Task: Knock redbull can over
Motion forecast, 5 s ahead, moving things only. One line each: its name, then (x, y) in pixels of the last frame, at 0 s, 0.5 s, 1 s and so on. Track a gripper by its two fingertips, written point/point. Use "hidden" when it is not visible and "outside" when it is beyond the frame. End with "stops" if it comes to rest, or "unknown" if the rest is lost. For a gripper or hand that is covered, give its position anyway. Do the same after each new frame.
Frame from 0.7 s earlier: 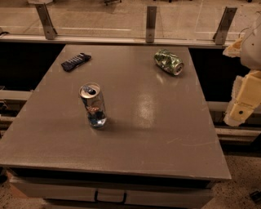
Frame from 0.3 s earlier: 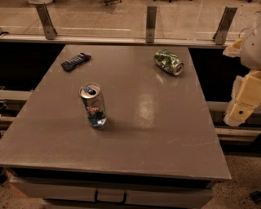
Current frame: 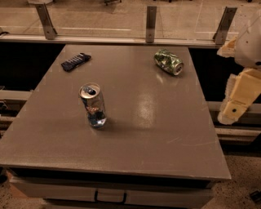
blue and silver Red Bull can: (94, 106) (94, 106) (94, 106) (94, 106) (94, 106) (94, 106) (91, 103) (92, 96) (104, 86) (117, 76) (132, 67)
robot gripper with yellow fingers: (224, 120)/(218, 53) (162, 116)/(161, 50) (141, 116)/(141, 50) (133, 119)/(136, 55) (110, 119)/(120, 60) (88, 118)/(104, 64) (76, 112)/(94, 62) (70, 102)/(91, 55) (71, 90)/(94, 46) (84, 84)/(109, 40) (124, 89)/(146, 40)

